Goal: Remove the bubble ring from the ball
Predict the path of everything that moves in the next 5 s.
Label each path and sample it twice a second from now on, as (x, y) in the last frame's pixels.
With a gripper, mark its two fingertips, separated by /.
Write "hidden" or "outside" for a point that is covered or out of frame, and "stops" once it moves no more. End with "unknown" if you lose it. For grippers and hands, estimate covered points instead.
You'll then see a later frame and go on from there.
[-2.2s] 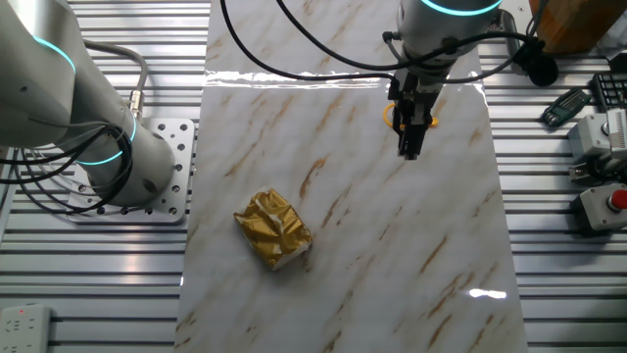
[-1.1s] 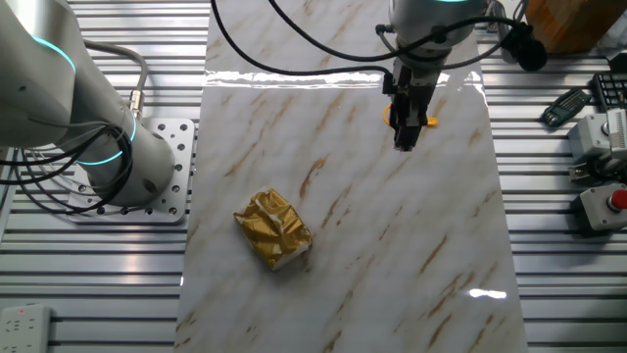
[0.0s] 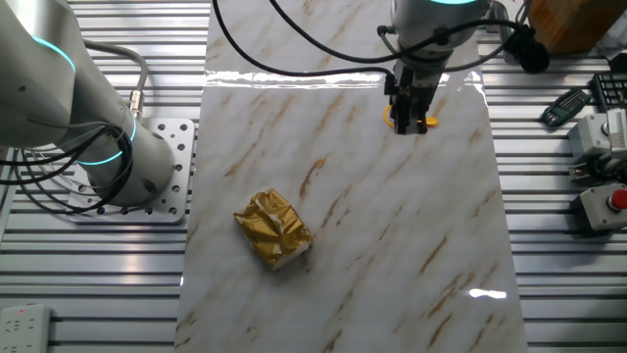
gripper: (400, 130)/(400, 130) (399, 128)/(399, 128) (399, 126)/(399, 126) (399, 127)/(399, 127) (402, 132)/(402, 132) (434, 126)/(434, 126) (444, 122)/(444, 122) (446, 121)/(446, 121) (441, 116)/(441, 116) (439, 117)/(439, 117) (438, 120)/(438, 120)

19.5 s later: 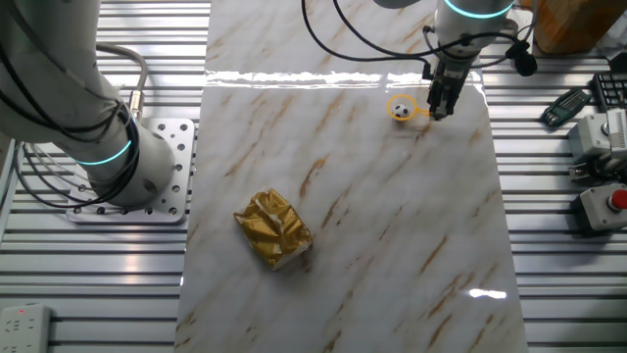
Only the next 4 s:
orange bubble ring wand: (411, 109) (413, 104) (408, 107) (400, 122) (392, 145) (388, 156) (384, 165) (384, 171) (384, 175)
gripper: (437, 112)/(436, 117) (438, 107)/(437, 112) (435, 107)/(434, 113) (424, 124)/(424, 130) (419, 145)/(419, 151) (411, 159)/(412, 165) (410, 162)/(411, 169) (411, 163)/(412, 169) (410, 157)/(412, 174)

